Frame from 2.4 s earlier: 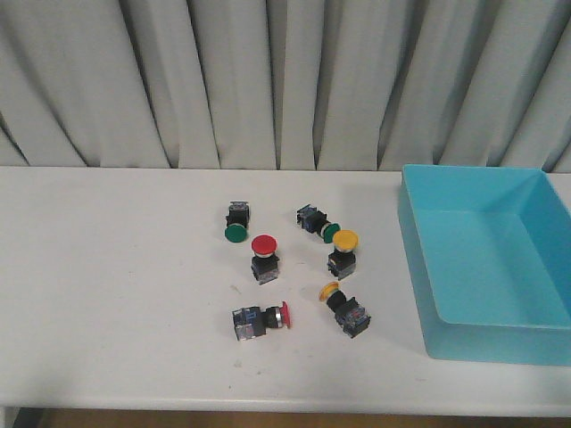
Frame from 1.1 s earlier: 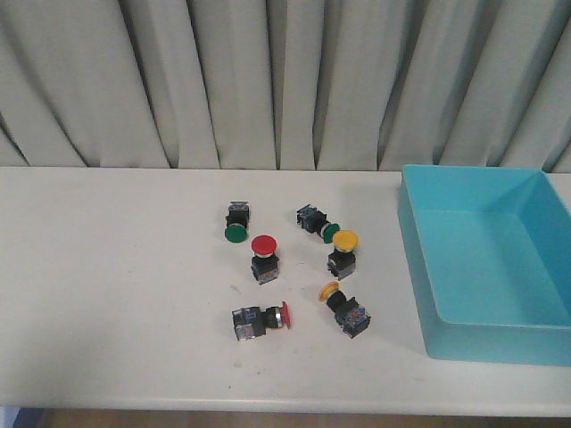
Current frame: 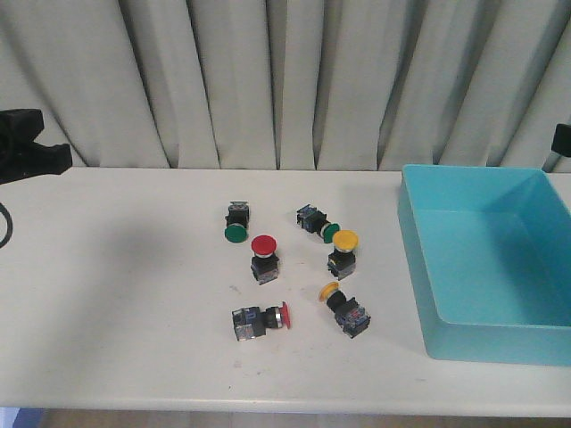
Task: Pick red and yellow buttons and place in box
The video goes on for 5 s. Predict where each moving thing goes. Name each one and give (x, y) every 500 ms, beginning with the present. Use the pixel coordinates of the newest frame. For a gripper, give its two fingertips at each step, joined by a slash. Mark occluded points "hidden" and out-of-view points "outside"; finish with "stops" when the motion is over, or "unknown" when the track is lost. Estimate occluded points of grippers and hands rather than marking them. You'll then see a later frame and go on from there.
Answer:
red push button: (264, 259) (264, 259) (264, 259) (264, 259) (264, 259) (264, 259) (271, 242) (290, 210) (326, 206) (350, 205) (357, 208)
robot's left gripper: (35, 127)/(39, 127) (43, 124)/(98, 132) (170, 123)/(212, 134) (243, 201)/(277, 212) (248, 229)/(280, 240) (255, 239)/(284, 248) (263, 244)/(281, 249) (282, 180)/(301, 185) (327, 179)/(344, 181) (352, 185)/(368, 184) (363, 189)/(380, 189)
robot's right gripper: outside (549, 134)/outside (487, 151)/(555, 138) (420, 216)/(467, 205) (419, 215)/(462, 206) (419, 215)/(462, 206) (415, 221)/(458, 210) (348, 257)/(380, 226) (335, 250)/(369, 218) (332, 231)/(361, 207) (334, 232)/(357, 214)

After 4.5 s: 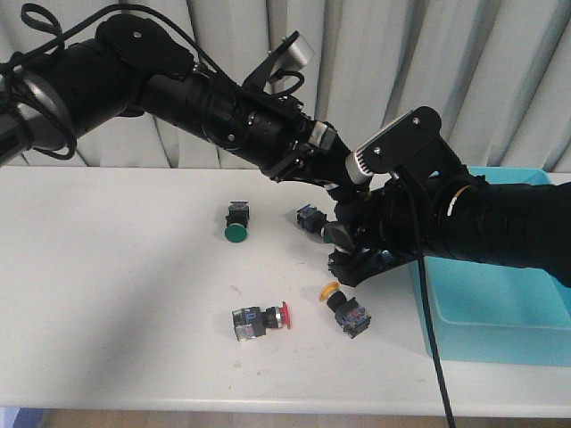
red push button: (351, 205) (357, 208) (369, 200) (402, 203) (463, 224) (478, 247) (453, 264) (448, 267) stops
robot's left gripper: (352, 186)/(368, 185) (363, 189)/(380, 189) (363, 192)/(390, 196) (273, 69)/(291, 69) (191, 84)/(191, 84) (193, 88)/(193, 88) (195, 99)/(195, 99) (207, 75)/(215, 78) (303, 117)/(343, 136) (343, 180)/(379, 198) (338, 226)/(371, 241)
robot's right gripper: (332, 230)/(361, 207) (334, 233)/(357, 215) (338, 240)/(361, 222) (401, 211)/(427, 200) (467, 230)/(493, 228) (462, 265)/(487, 264) (446, 265)/(476, 265) (452, 227)/(488, 226) (471, 191)/(511, 189) (467, 187)/(507, 186) (464, 184)/(503, 184)

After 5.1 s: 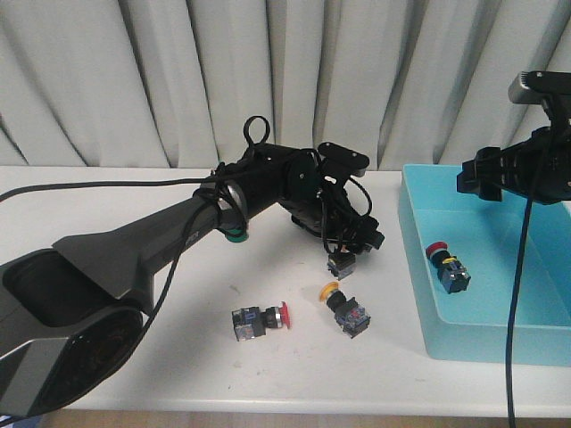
yellow push button: (343, 255) (343, 255) (343, 255) (343, 255) (343, 245) (320, 139) (324, 165) (348, 174) (364, 183) (371, 190) (377, 188)
robot's left gripper: (338, 230)/(370, 245) (341, 235)/(363, 245) (340, 235)/(362, 246) (338, 244)/(359, 255) (343, 238)/(362, 247) (310, 120)/(333, 123) (311, 151)/(335, 151) (337, 160)/(362, 159) (355, 171)/(382, 171) (361, 175)/(388, 176) (357, 172)/(395, 177)
robot's right gripper: (464, 184)/(503, 184) (462, 183)/(501, 184) (462, 183)/(501, 184) (462, 183)/(500, 184) (455, 185)/(493, 182) (398, 209)/(426, 193) (346, 225)/(373, 195) (344, 219)/(373, 191) (344, 212)/(369, 188) (343, 209)/(361, 192) (347, 209)/(364, 192)

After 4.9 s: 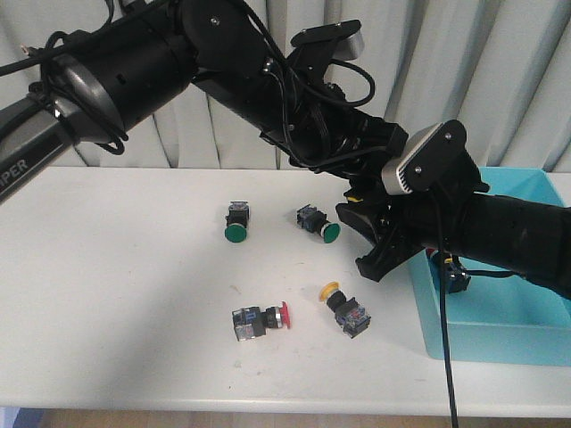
yellow push button: (371, 192) (395, 177) hidden (538, 214) (498, 242) (474, 259) stops
robot's left gripper: (358, 173)/(392, 177) (321, 132)/(357, 146) (217, 95)/(218, 95) (215, 96)/(215, 96) (214, 97)/(214, 97) (213, 99)/(213, 99) (214, 100)/(214, 100) (218, 102)/(218, 102) (219, 103)/(219, 103) (193, 17)/(193, 17) outside
robot's right gripper: (343, 210)/(360, 192) (376, 200)/(396, 185) (510, 172)/(541, 169) (511, 225)/(537, 227) (477, 269)/(500, 272) (474, 234)/(509, 237) outside outside outside stops

